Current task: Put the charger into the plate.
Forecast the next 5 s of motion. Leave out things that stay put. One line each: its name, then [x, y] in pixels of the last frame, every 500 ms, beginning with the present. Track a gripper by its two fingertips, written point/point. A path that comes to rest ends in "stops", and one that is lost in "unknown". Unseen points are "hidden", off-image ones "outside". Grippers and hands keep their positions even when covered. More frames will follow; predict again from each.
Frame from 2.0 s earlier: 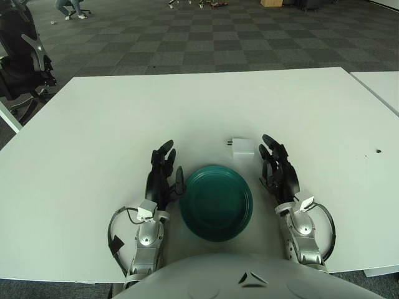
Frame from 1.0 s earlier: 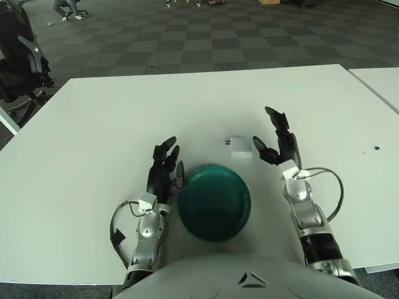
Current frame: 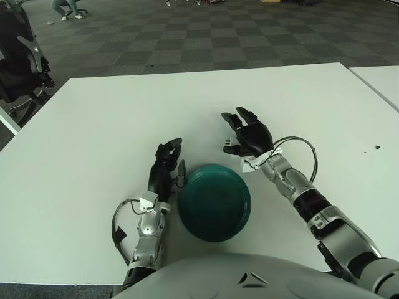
white charger: [242, 148] [242, 148] [242, 148] [242, 148] [244, 141] [243, 136] [240, 133] [241, 131] [243, 133] [245, 130] [239, 110]
right gripper: [224, 149]/[222, 114] [229, 155]/[224, 120] [234, 161]/[226, 126] [240, 165]/[231, 133] [244, 156]/[238, 126] [241, 150]/[237, 123] [238, 146]/[235, 121] [238, 143]/[235, 119] [241, 144]/[236, 120] [244, 142]/[239, 118] [235, 125]/[231, 100]

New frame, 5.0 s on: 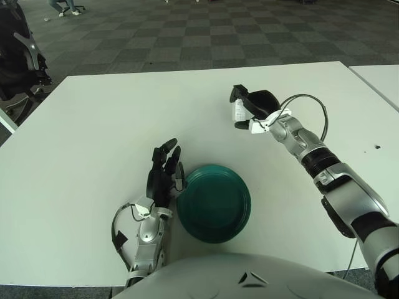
white charger: [239, 110] [216, 120] [208, 156] [214, 202] [221, 207] [221, 207] [219, 199] [216, 195] [215, 190] [216, 183] [216, 181]
left gripper: [180, 163]/[179, 146] [180, 163]/[179, 146] [174, 166]/[176, 149] [176, 166]/[175, 152] [178, 168]/[175, 153] [178, 168]/[175, 153] [178, 166]/[174, 152] [173, 165]/[172, 151] stops
right gripper: [235, 125]/[231, 100] [216, 138]/[204, 108] [216, 175]/[191, 146] [228, 217]/[193, 194] [235, 223]/[198, 203] [236, 222]/[199, 205] [229, 216]/[196, 190] [221, 214]/[186, 179] [219, 210]/[183, 167] [218, 203]/[183, 154] [216, 194]/[185, 142]

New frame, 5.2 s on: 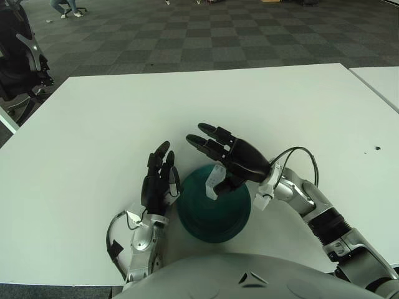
left gripper: [173, 167]/[171, 151] [173, 167]/[171, 151] [172, 166]/[171, 151] [171, 168]/[171, 153] [171, 177]/[167, 160] [171, 182]/[164, 164] [170, 182]/[162, 165] [170, 183]/[160, 166] [172, 177]/[161, 161] [175, 171]/[163, 155] [176, 167]/[165, 151]
right gripper: [215, 191]/[186, 137] [218, 183]/[192, 128] [225, 169]/[203, 115] [246, 168]/[239, 122] [253, 173]/[247, 139] [255, 169]/[248, 141] [259, 165]/[255, 143] [264, 162]/[263, 144] [261, 161]/[262, 143] [258, 161]/[261, 143] [257, 159]/[260, 142]

